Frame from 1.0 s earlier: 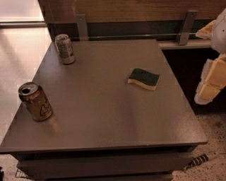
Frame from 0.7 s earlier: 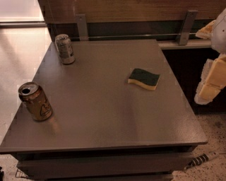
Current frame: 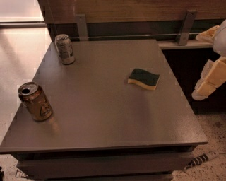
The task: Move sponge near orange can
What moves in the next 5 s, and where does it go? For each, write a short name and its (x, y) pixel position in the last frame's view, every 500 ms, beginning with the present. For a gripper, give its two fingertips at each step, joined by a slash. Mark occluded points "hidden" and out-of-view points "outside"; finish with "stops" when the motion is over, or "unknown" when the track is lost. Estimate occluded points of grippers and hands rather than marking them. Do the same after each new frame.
robot gripper: (195, 97)/(196, 37) (181, 91)/(188, 40) (173, 89)/(184, 43) (168, 89)/(180, 47) (164, 92)/(176, 53) (154, 98)/(165, 64) (149, 98)/(158, 69) (145, 94)/(154, 71) (142, 90)/(150, 72) (142, 88)/(150, 72) (143, 87)/(150, 72)

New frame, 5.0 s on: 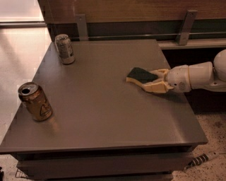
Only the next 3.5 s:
green and yellow sponge: (142, 77) (141, 74) (133, 80) (117, 94) (96, 105) (81, 110) (76, 110) (76, 110)
robot gripper: (143, 87)/(150, 72) (142, 85)/(149, 68) (136, 91)/(142, 72) (119, 107)/(126, 85) (97, 118)/(106, 95) (82, 122)/(90, 99) (78, 122)/(85, 99) (77, 122)/(84, 99)

